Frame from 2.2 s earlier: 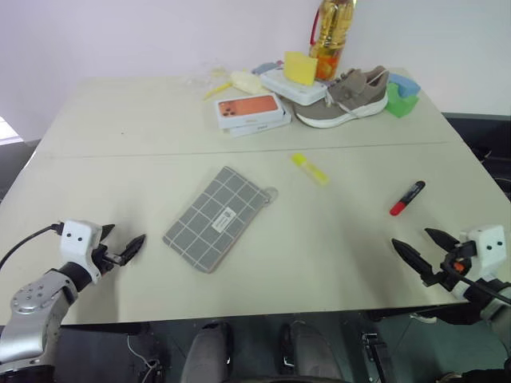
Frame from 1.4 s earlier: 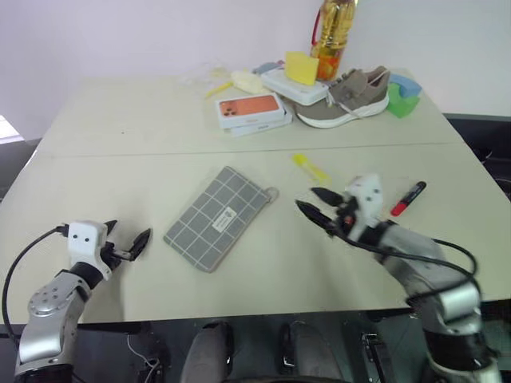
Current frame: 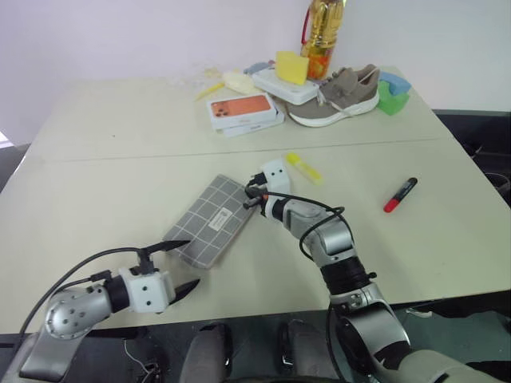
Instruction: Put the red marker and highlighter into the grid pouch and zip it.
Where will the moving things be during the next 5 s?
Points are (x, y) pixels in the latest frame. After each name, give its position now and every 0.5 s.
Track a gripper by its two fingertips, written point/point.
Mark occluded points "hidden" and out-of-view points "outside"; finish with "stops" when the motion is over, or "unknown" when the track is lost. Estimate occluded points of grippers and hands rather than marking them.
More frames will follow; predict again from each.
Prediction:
grey grid pouch: (212, 221) (212, 220) (218, 210) (230, 199) (237, 197) (239, 198) (243, 195) (249, 188) (256, 178) (252, 173) (243, 173)
left gripper: (191, 241)/(200, 279) (204, 235)/(205, 255) (209, 226)/(207, 233) (214, 216)/(214, 225) (219, 215)/(220, 223) (221, 217)/(222, 225) (224, 214)/(225, 222) (229, 205)/(231, 213) (234, 196)/(239, 202) (229, 191)/(234, 196) (220, 188)/(225, 193)
right gripper: (247, 194)/(250, 191) (247, 193)/(250, 190) (263, 183)/(270, 178) (276, 180)/(294, 168) (272, 187)/(297, 167) (274, 182)/(290, 168) (273, 183)/(276, 180) (254, 197)/(258, 191) (236, 212)/(243, 199) (264, 203)/(279, 180) (307, 177)/(321, 167)

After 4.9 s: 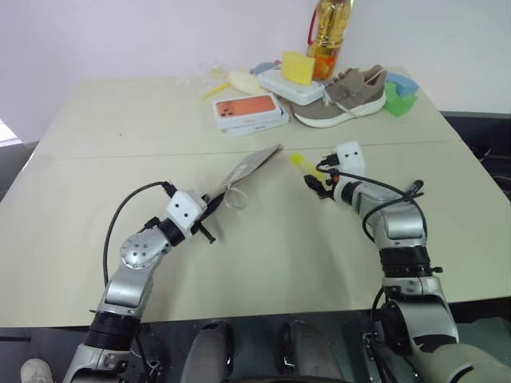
grey grid pouch: (244, 173) (244, 170) (247, 165) (250, 167) (252, 169) (264, 188) (276, 204) (280, 191) (286, 184) (281, 176) (280, 177)
yellow highlighter: (310, 169) (318, 158) (320, 153) (308, 161) (305, 162) (299, 189) (290, 208) (290, 188) (298, 182) (292, 173) (291, 173)
red and black marker: (408, 198) (408, 198) (408, 198) (408, 198) (408, 198) (408, 198) (408, 198) hidden (407, 189) (393, 152) (352, 167)
left gripper: (220, 188)/(225, 193) (220, 185)/(225, 190) (222, 181)/(228, 185) (225, 182)/(231, 187) (228, 185)/(233, 190) (238, 199)/(239, 205) (247, 211)/(245, 219) (248, 201)/(250, 208) (254, 196)/(256, 203) (252, 188)/(255, 194) (251, 190)/(254, 195)
right gripper: (304, 176)/(322, 164) (320, 173)/(330, 168) (324, 172)/(338, 163) (313, 180)/(326, 170) (311, 180)/(324, 171) (306, 202)/(314, 190) (310, 214)/(318, 200) (360, 192)/(389, 176) (388, 200)/(408, 188) (397, 173)/(405, 168) (364, 185)/(371, 176)

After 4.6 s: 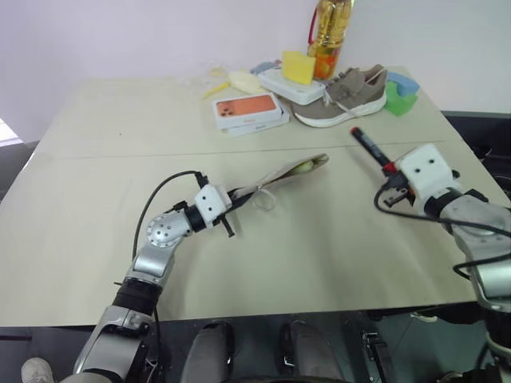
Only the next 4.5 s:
grey grid pouch: (280, 175) (280, 177) (280, 180) (284, 186) (288, 192) (289, 193) (292, 182) (294, 174) (292, 179) (291, 186)
yellow highlighter: (291, 172) (291, 173) (291, 175) (295, 182) (299, 190) (304, 191) hidden hidden (309, 170) hidden
red and black marker: (374, 151) (347, 172) (324, 189) (312, 195) (299, 201) (293, 199) (296, 183) (297, 174) (296, 175) hidden
left gripper: (251, 187)/(254, 192) (251, 190)/(253, 196) (252, 194)/(254, 200) (256, 198)/(256, 205) (259, 202)/(258, 210) (260, 202)/(259, 210) (262, 191)/(263, 198) (266, 184)/(266, 190) (262, 186)/(263, 193) (257, 190)/(260, 195)
right gripper: (383, 172)/(391, 164) (360, 188)/(366, 179) (340, 202)/(345, 191) (328, 205)/(331, 195) (316, 208)/(318, 199) (316, 200)/(325, 178) (292, 193)/(310, 168) (274, 195)/(287, 185) (322, 189)/(326, 186) (365, 182)/(368, 179)

